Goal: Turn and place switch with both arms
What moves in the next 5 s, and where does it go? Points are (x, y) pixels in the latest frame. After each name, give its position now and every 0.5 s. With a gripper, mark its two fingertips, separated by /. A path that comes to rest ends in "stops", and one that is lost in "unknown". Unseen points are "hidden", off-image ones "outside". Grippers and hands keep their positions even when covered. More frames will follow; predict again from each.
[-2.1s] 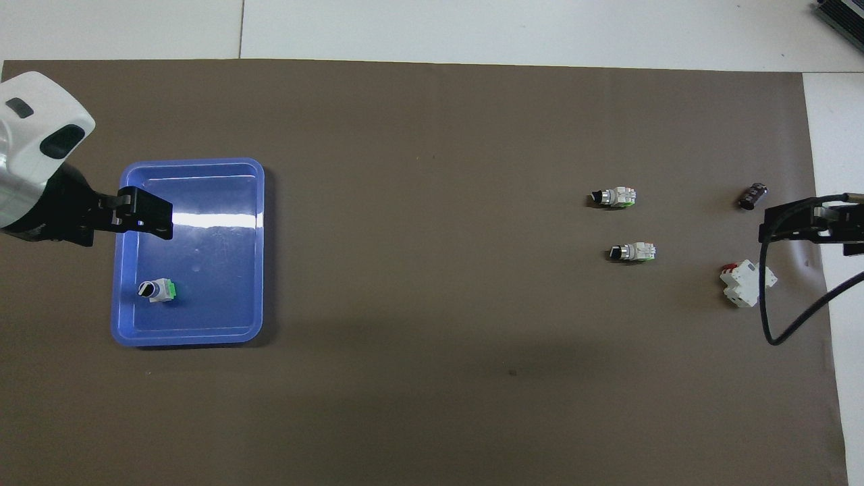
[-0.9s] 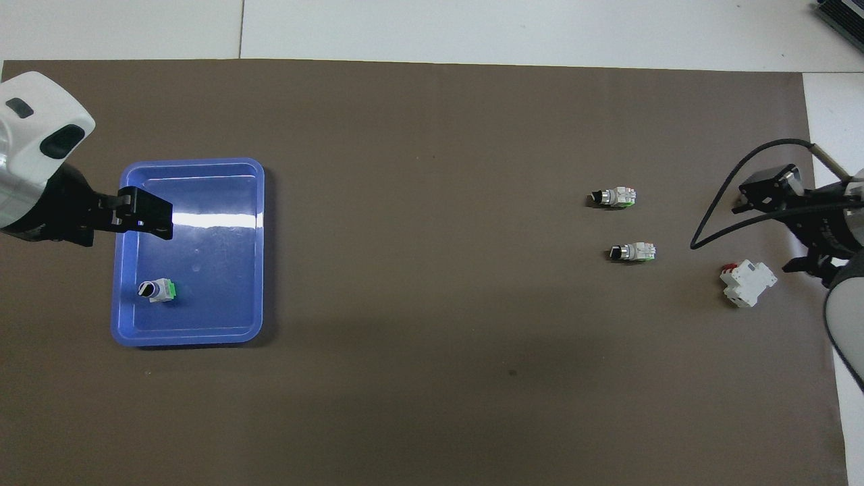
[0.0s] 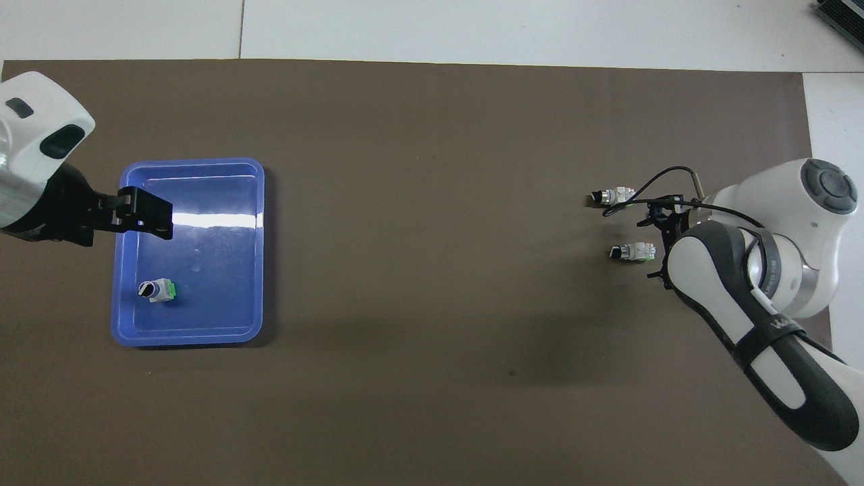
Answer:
small white rotary switch with black knob: (633, 252) (633, 253) (634, 263) (621, 262) (595, 256) (520, 244) (415, 244) (377, 250) (370, 252) stops
robot's left gripper: (165, 230)/(90, 237) (165, 230)/(90, 237) (165, 230)/(90, 237) (165, 230)/(90, 237) (165, 230)/(90, 237) (169, 236)/(93, 242) (231, 266)/(157, 263) (314, 265)/(253, 266) (320, 260)/(282, 250) (340, 244)/(316, 237) (342, 249)/(323, 242)
robot's right gripper: (658, 271)/(649, 224) (654, 286)/(646, 240) (650, 283)/(643, 245) (642, 276)/(638, 260) (601, 266)/(596, 246) (517, 257)/(512, 234) (413, 252)/(411, 228) (371, 264)/(370, 240) stops

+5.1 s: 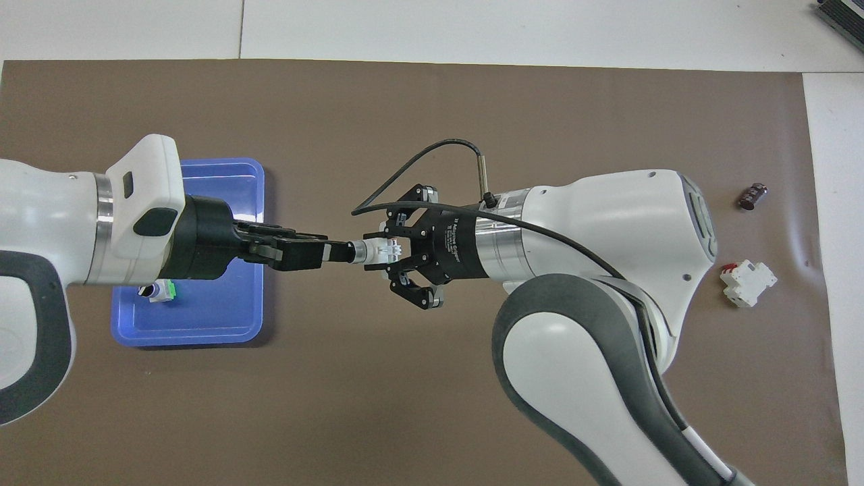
small white rotary switch with black knob: (370, 251) (370, 251) (370, 251) (371, 250) (373, 248) (373, 248) (373, 248) (372, 249) (371, 250) (362, 248) (333, 244)
robot's left gripper: (343, 250)/(324, 243) (342, 260)/(327, 253) (351, 265)/(337, 258) (351, 259)/(340, 254) (348, 257)/(343, 255) (349, 256)/(344, 255) (352, 253)/(347, 257) (353, 249)/(349, 256) (349, 245)/(348, 254) (347, 243)/(347, 253) (316, 237)/(314, 246)

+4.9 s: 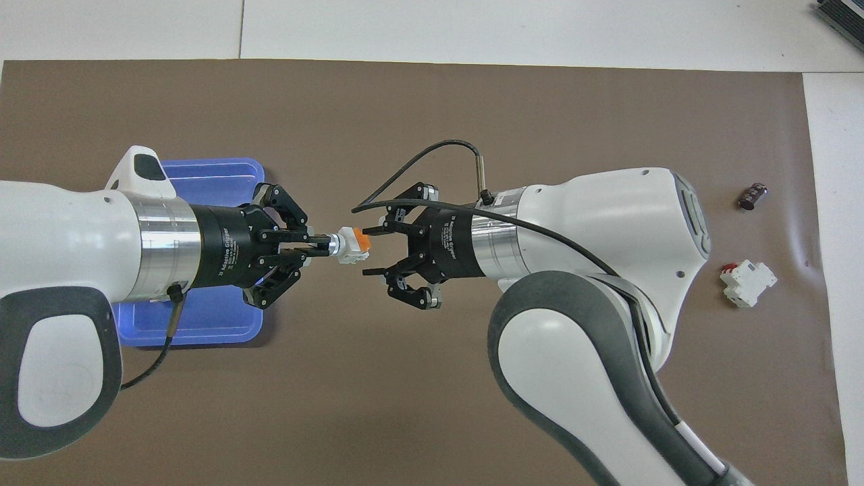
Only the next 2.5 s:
small white rotary switch with black knob: (343, 244) (290, 243) (229, 247) (191, 257) (193, 269) (210, 285)
robot's left gripper: (324, 239)/(323, 247) (279, 237)/(276, 244) (197, 244)/(191, 248) (164, 256)/(158, 257) (180, 256)/(173, 255) (187, 254)/(166, 250)
robot's right gripper: (369, 267)/(369, 235) (402, 292)/(391, 224) (503, 247)/(470, 190) (642, 206)/(590, 171) (783, 209)/(713, 191) (831, 231)/(753, 215)

